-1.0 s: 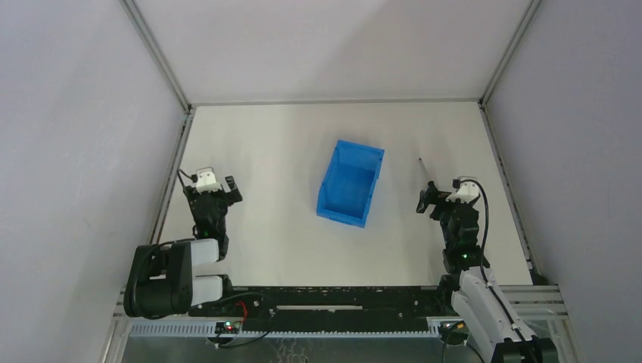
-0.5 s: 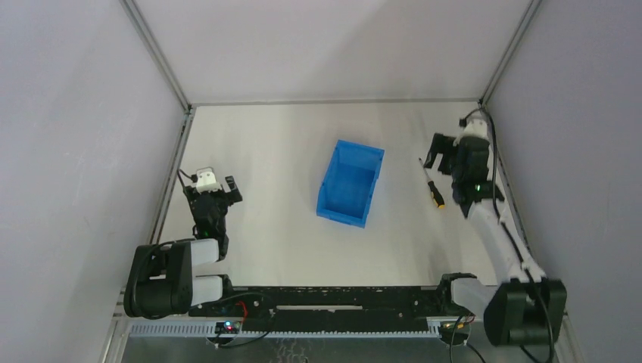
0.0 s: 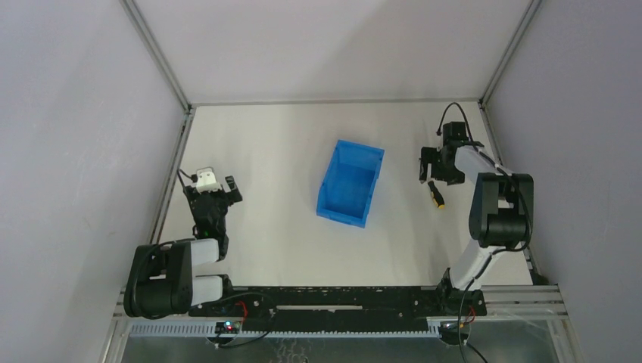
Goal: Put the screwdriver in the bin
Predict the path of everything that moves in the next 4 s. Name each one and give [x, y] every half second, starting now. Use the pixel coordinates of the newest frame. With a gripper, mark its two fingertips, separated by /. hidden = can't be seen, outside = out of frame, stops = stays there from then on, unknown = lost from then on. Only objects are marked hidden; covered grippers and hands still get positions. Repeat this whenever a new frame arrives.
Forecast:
black and yellow screwdriver: [432, 185] [431, 180] [414, 161] [350, 167] [351, 184] [349, 188] stops
right gripper: [422, 180]/[448, 183] [429, 183]/[434, 185] [410, 160]/[416, 162] [346, 166]/[353, 166] [348, 181]/[354, 181] [343, 182]/[354, 182] [354, 167]/[375, 171] [389, 158]/[408, 164] [414, 163]/[433, 169]

